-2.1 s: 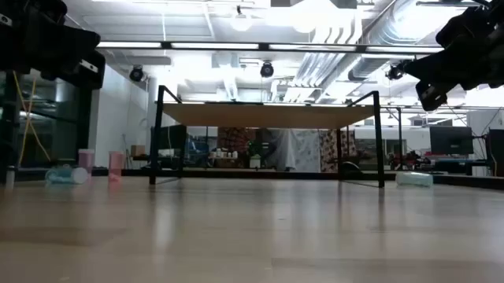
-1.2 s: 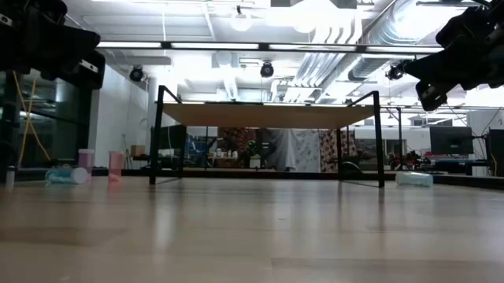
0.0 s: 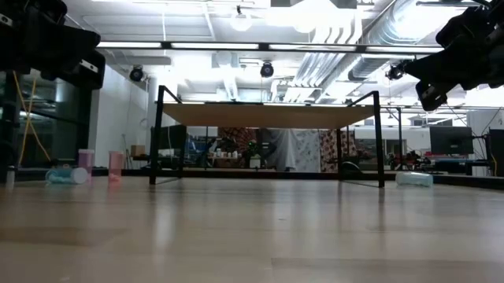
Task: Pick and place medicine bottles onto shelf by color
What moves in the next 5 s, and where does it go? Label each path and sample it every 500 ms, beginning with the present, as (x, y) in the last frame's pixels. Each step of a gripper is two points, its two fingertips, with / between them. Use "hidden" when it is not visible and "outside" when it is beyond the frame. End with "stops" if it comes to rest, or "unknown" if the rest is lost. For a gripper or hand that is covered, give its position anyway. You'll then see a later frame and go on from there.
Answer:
robot's left gripper: (97, 38)/(97, 38) (97, 39)/(97, 39) (97, 39)/(97, 39) (97, 39)/(97, 39) (97, 39)/(97, 39) (97, 39)/(97, 39) (97, 39)/(97, 39) (97, 39)/(97, 39) (97, 39)/(97, 39) (97, 39)/(97, 39) (106, 24)/(105, 24)

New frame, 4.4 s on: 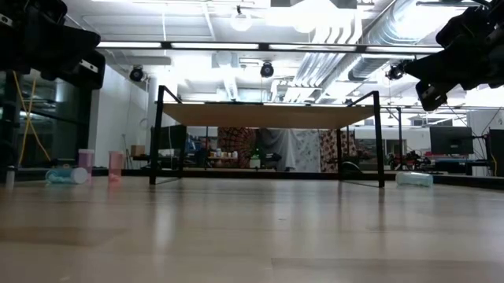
salmon-pink medicine bottle: (116, 166) (116, 166) (116, 166) (116, 166) (116, 166) (116, 166) (116, 166) (116, 166) (116, 166) (114, 156) (121, 120)
robot's left gripper: (97, 39)/(97, 39) (102, 32)/(101, 32) (132, 26)/(129, 19) (108, 89)/(114, 84) (118, 122)/(111, 125) (122, 141)/(115, 143) (121, 152)/(113, 154) (119, 155)/(111, 157) (118, 156)/(113, 157) (116, 148)/(112, 148) (119, 109)/(117, 110)

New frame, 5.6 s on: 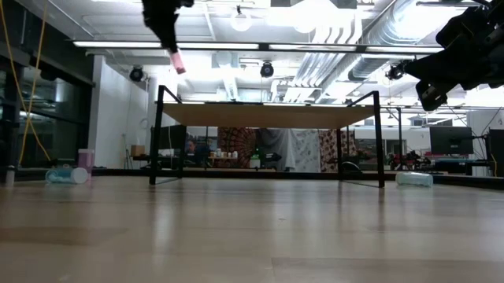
salmon-pink medicine bottle: (176, 61) (197, 81) (197, 89) (196, 94) (195, 98) (195, 102) stops
robot's left gripper: (175, 53)/(176, 53) (197, 74)/(198, 72) (197, 81)/(198, 79) (198, 88)/(201, 87) (195, 98)/(198, 97) (192, 96)/(196, 96) (192, 96)/(195, 95) (191, 96)/(195, 95) (190, 96)/(196, 95) (194, 72)/(201, 70) (190, 6)/outside

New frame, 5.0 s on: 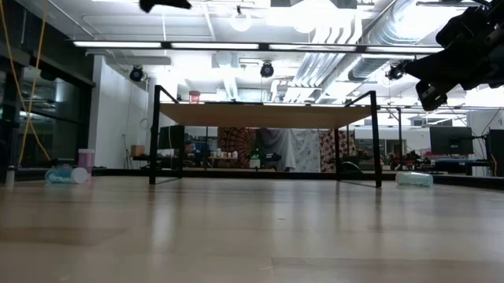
robot's left gripper: (190, 6)/outside outside outside outside outside outside outside outside stops
robot's right gripper: (405, 71)/(405, 71) (405, 70)/(405, 71) (392, 68)/(392, 68) outside outside/(334, 18) outside/(380, 35) outside outside outside outside outside

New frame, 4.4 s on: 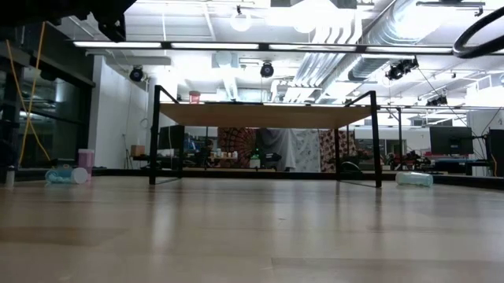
red translucent medicine bottle: hidden hidden hidden (322, 16) (335, 51) (347, 86) (345, 94) (337, 95) (337, 96) (339, 97) (337, 100)
robot's right gripper: outside outside outside (318, 9)/(321, 17) (330, 60)/(336, 61) (349, 92)/(355, 92) (338, 94)/(345, 94) (333, 94)/(339, 96) (335, 94)/(342, 96) (336, 95)/(345, 96) (338, 92)/(352, 94)

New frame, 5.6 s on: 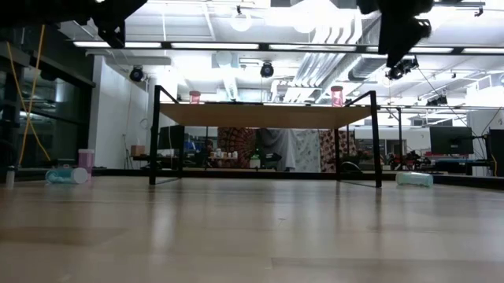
robot's left gripper: outside outside outside (147, 6)/outside (135, 100)/(131, 95) (93, 155)/(87, 154) (64, 155)/(56, 158) (59, 163)/(49, 167) (62, 166)/(50, 169) (99, 144)/(90, 148) (82, 149)/(87, 154)
robot's right gripper: (381, 56)/(389, 68) (323, 18)/(324, 42) (319, 25)/(321, 47) stops

